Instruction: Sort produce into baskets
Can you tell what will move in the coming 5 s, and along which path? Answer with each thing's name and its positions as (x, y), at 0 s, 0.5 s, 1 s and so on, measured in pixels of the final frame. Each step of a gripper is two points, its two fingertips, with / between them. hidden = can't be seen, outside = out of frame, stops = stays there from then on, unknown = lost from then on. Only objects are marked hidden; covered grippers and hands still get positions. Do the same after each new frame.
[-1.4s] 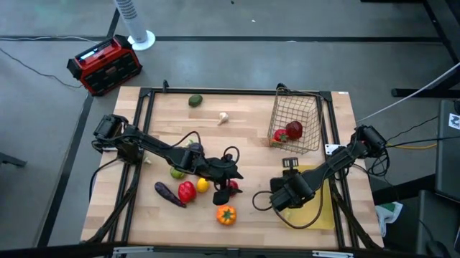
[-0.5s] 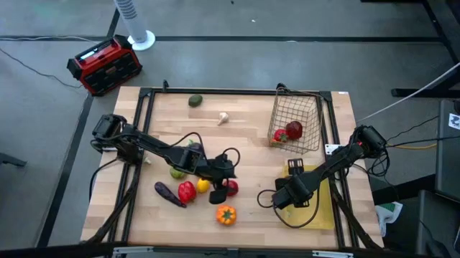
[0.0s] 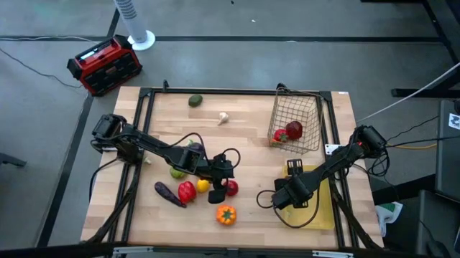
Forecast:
robot's left gripper: (234, 179)/(233, 190) (235, 176)/(234, 189) (220, 167)/(219, 185) (196, 168)/(205, 182) (197, 173)/(208, 183) (200, 179)/(211, 190) (203, 182)/(213, 193) (199, 179)/(210, 190) (201, 179)/(209, 188) (203, 184)/(208, 189) (226, 177)/(231, 182)
robot's right gripper: (296, 187)/(294, 175) (296, 187)/(294, 175) (295, 187)/(294, 175) (294, 188)/(293, 176) (294, 188)/(292, 176) (292, 190)/(290, 177) (292, 190)/(290, 177) (292, 190)/(290, 177) (293, 190)/(291, 178) (290, 179)/(290, 167) (287, 175)/(289, 162)

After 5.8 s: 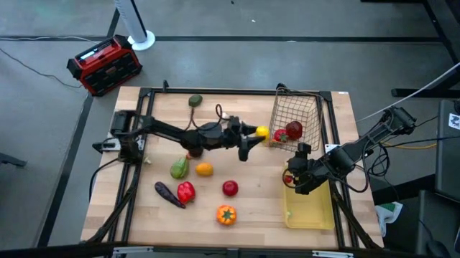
yellow lemon: (262, 133) (270, 135) (278, 136) stops
robot's left gripper: (263, 130)/(266, 137) (280, 122)/(284, 130) (277, 121)/(282, 132) (270, 112)/(276, 124) (247, 114)/(251, 129) (228, 135)/(232, 151) (209, 161)/(213, 176) stops
robot's right gripper: (286, 176)/(287, 163) (286, 177)/(287, 164) (286, 177)/(287, 164) (286, 178)/(286, 164) (280, 185)/(279, 170) (269, 188)/(267, 169) (253, 194)/(251, 174) (239, 188)/(237, 171) (232, 192)/(231, 175) (229, 196)/(228, 180) (229, 197)/(227, 182)

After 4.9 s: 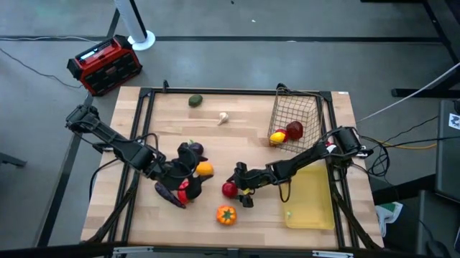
round red fruit: (230, 189) (233, 185) (242, 170) (269, 135) (288, 118) (290, 117) (287, 118) (285, 119) stops
robot's right gripper: (229, 197)/(227, 181) (229, 195)/(228, 182) (240, 175)/(240, 162) (267, 134)/(273, 121) (286, 122)/(294, 111) (287, 121)/(294, 111) (287, 122)/(295, 110) (285, 123)/(295, 109) (286, 123)/(295, 109) (285, 126)/(294, 112) (286, 127)/(295, 113)

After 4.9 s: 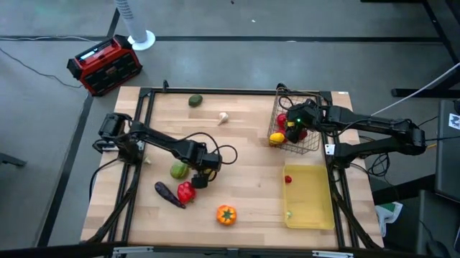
orange oval fruit: (206, 170) (228, 158) (251, 146) (273, 134) (279, 135) (286, 136) (289, 139) (293, 142) (296, 146) stops
robot's left gripper: (204, 162)/(204, 175) (206, 165)/(207, 176) (246, 157)/(247, 168) (276, 130)/(279, 140) (284, 127)/(288, 137) (282, 124)/(287, 138) (268, 114)/(273, 131) (236, 116)/(240, 134) (211, 121)/(216, 137) (208, 126)/(214, 142) (209, 127)/(214, 143)
robot's right gripper: (286, 127)/(295, 113) (286, 127)/(295, 113) (285, 126)/(294, 112) (283, 121)/(293, 107) (282, 115)/(292, 101) (280, 118)/(290, 103) (277, 125)/(284, 111) (273, 127)/(281, 113) (255, 127)/(264, 116) (229, 111)/(239, 99) (222, 116)/(233, 106)

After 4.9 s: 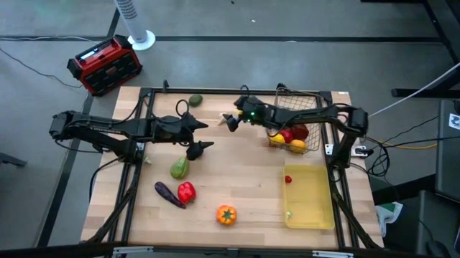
robot's right gripper: (223, 114)/(234, 104) (217, 117)/(228, 108) (222, 119)/(233, 111) (223, 118)/(230, 112) (225, 117)/(230, 112) (225, 119)/(227, 117) (226, 118)/(226, 118) (221, 122)/(223, 120) (214, 119)/(223, 114) (213, 114)/(222, 110) (212, 117)/(220, 113)

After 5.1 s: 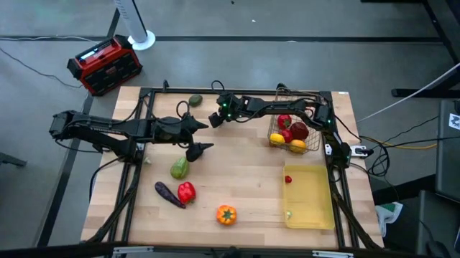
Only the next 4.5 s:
white garlic bulb: hidden (218, 118) (218, 118) hidden hidden hidden hidden (248, 141) (251, 146) (253, 151)
robot's left gripper: (209, 128)/(213, 145) (204, 119)/(215, 129) (211, 114)/(223, 120) (213, 114)/(226, 120) (215, 115)/(225, 119) (219, 118)/(225, 120) (237, 127)/(241, 129) (250, 140)/(251, 143) (253, 148)/(253, 151) (254, 148)/(253, 151)
robot's right gripper: (212, 118)/(220, 114) (226, 105)/(234, 100) (239, 97)/(247, 91) (252, 96)/(259, 88) (272, 101)/(280, 90) (275, 132)/(282, 121) (261, 147)/(264, 135) (258, 150)/(259, 136) (255, 156)/(254, 143) (255, 159)/(252, 145)

